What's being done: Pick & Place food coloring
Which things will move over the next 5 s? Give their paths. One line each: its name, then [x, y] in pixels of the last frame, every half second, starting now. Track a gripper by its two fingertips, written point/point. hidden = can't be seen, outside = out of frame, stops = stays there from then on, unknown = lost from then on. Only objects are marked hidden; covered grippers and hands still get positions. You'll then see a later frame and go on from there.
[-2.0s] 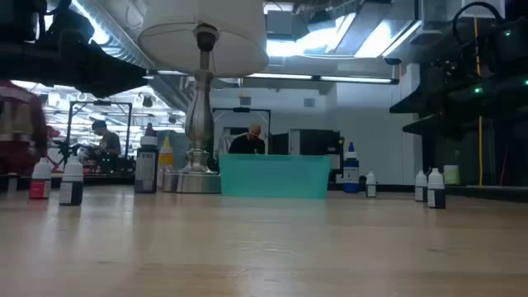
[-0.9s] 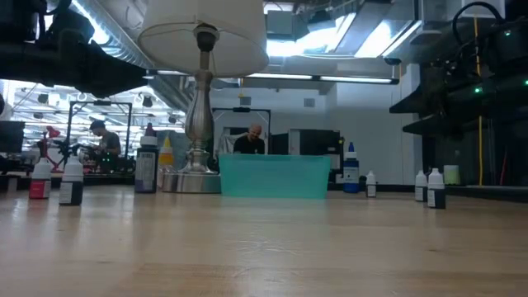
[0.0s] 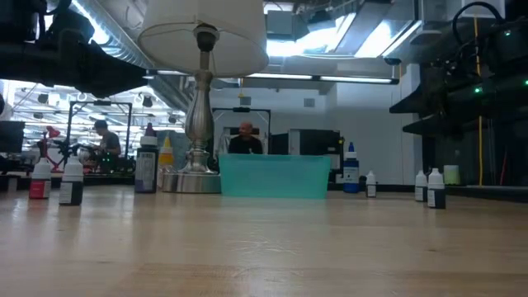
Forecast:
robot's left gripper: [148, 82]/[146, 73] [148, 82]/[146, 73] [148, 82]/[146, 73] [148, 83]/[146, 73] [148, 85]/[147, 72] [148, 71]/[146, 55] [126, 58]/[125, 41] [114, 41]/[118, 19] [114, 23]/[124, 2] [109, 4]/outside [77, 14]/[100, 15]

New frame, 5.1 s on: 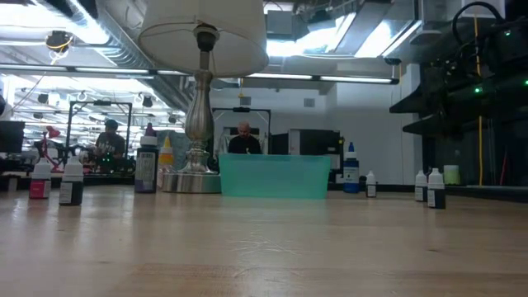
robot's left gripper: [74, 17]/[98, 20] [69, 45]/[94, 55] [78, 79]/[100, 89] [76, 92]/[99, 101] [100, 103]/[123, 105] [136, 120]/[156, 117] [141, 128]/[160, 127] [148, 139]/[166, 137] [144, 132]/[161, 130] [156, 131]/[173, 127] [158, 132]/[176, 128]

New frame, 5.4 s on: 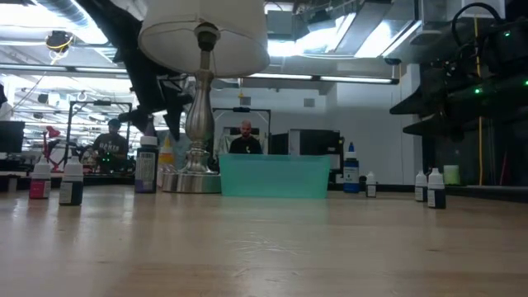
yellow food coloring bottle: [166, 166] [166, 166] [165, 166] [163, 161] [161, 154] [158, 144] [155, 127] [153, 120] [144, 115] [135, 109] [127, 103]
robot's left gripper: [161, 145]/[179, 141] [161, 153]/[178, 149] [158, 154]/[173, 151] [161, 153]/[169, 151] [160, 149]/[169, 147] [147, 131]/[156, 129] [145, 111]/[153, 108] [146, 110]/[154, 107] [143, 111]/[152, 108] [130, 104]/[139, 102] [117, 91]/[125, 88]

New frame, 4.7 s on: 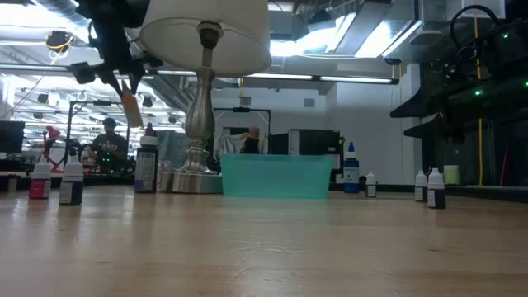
yellow food coloring bottle: [131, 106] [125, 100] [118, 94] [126, 72] [130, 38] [136, 18] [138, 12] hidden hidden hidden hidden
robot's left gripper: [124, 96]/[133, 93] [114, 92]/[121, 88] [109, 83]/[115, 78] [116, 64]/[120, 58] [124, 33]/[128, 26] [127, 12]/[131, 4] [130, 7]/outside outside outside outside outside

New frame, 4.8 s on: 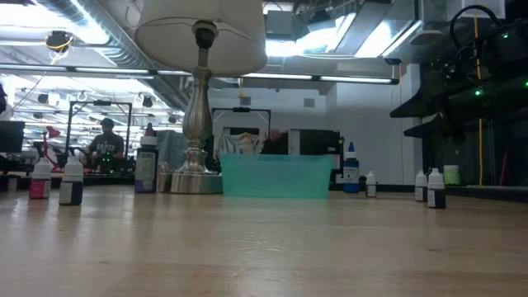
yellow food coloring bottle: hidden hidden hidden hidden hidden hidden [404, 29] [399, 55] [399, 67] [398, 80] [410, 69]
robot's left gripper: outside outside outside outside outside outside outside [371, 47]/[387, 38] [374, 52]/[389, 44] [381, 50]/[395, 39] [390, 41]/[406, 28]
robot's right gripper: [390, 116]/[403, 134] [390, 117]/[403, 134] [390, 117]/[403, 134] [390, 117]/[403, 134] [390, 117]/[403, 135] [390, 118]/[403, 135] [390, 119]/[404, 136] [390, 119]/[404, 136] [390, 119]/[404, 136] [389, 112]/[402, 141] [406, 42]/[391, 88]

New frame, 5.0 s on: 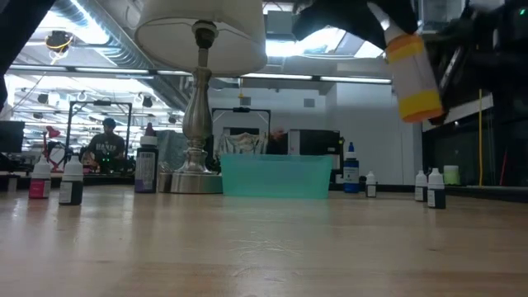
yellow food coloring bottle: [410, 69] [424, 64] [441, 41] [439, 16] [443, 9] [448, 2] [450, 2] hidden hidden hidden hidden
robot's left gripper: [390, 41]/[406, 28] [398, 35]/[416, 18] [407, 16]/outside outside outside outside outside outside outside outside outside
robot's right gripper: [406, 42]/[391, 88] outside/[413, 39] outside/[445, 36] outside/[437, 36] outside/[413, 48] outside/[433, 28] outside/[429, 8] outside outside outside outside

